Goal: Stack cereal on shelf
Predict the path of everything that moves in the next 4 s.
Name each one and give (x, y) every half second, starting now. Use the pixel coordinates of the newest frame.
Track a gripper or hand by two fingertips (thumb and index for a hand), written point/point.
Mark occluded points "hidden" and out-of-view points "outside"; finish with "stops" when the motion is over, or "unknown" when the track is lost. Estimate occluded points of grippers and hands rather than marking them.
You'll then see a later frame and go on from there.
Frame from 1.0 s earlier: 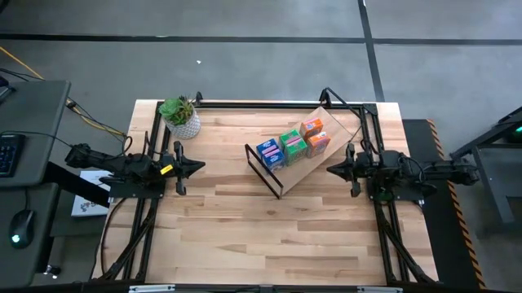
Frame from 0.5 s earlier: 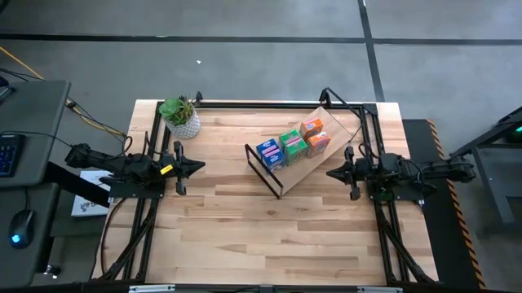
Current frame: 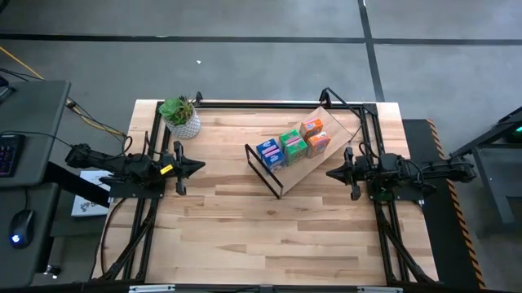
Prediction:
human hand: outside outside outside outside outside (0, 252)/(2, 238) (0, 247)/(5, 233) (1, 241)/(9, 226) (1, 235)/(12, 219)
robot's left gripper: (205, 164)/(205, 164) (204, 153)/(204, 153) (202, 144)/(202, 144) stops

